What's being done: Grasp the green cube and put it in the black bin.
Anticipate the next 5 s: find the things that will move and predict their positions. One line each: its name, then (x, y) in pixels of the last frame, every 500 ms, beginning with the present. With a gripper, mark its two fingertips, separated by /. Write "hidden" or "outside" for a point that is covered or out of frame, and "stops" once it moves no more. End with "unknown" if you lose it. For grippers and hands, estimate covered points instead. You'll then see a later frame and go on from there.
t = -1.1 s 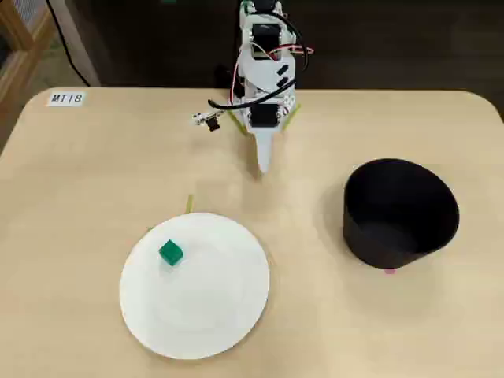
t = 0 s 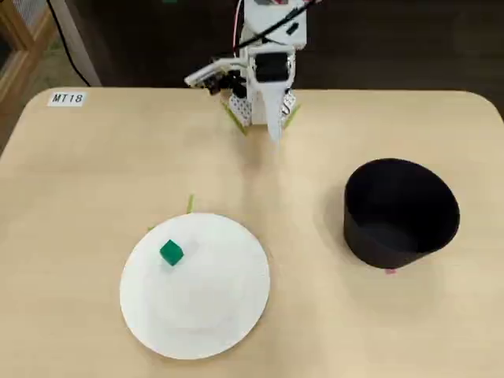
green cube: (171, 253) (171, 253) (171, 253) (171, 253) (171, 253) (171, 253) (171, 253) (171, 254) (197, 249) (330, 215) (426, 189)
white robot gripper: (276, 143)/(276, 140) (264, 195)/(264, 191) (203, 231)/(206, 226) (180, 243)/(188, 236) (158, 246)/(181, 230) (145, 260)/(179, 235) (150, 274)/(183, 246) (153, 273)/(182, 248) (193, 259)/(204, 242) (341, 229)/(330, 208) (447, 199)/(418, 178)

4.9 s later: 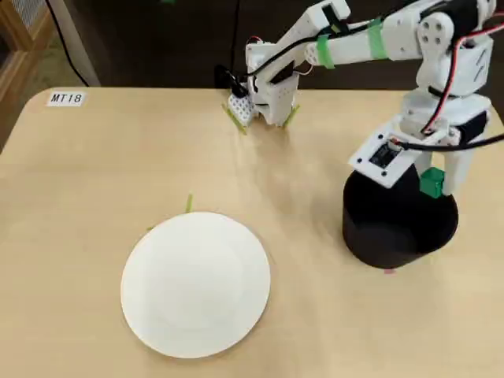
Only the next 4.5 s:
green cube: (432, 182) (402, 217) (386, 228) stops
white robot gripper: (448, 195)/(422, 176) (440, 216)/(404, 189) (380, 199)/(363, 183) (327, 180)/(325, 175) (301, 176)/(299, 172) (275, 172)/(274, 169) stops

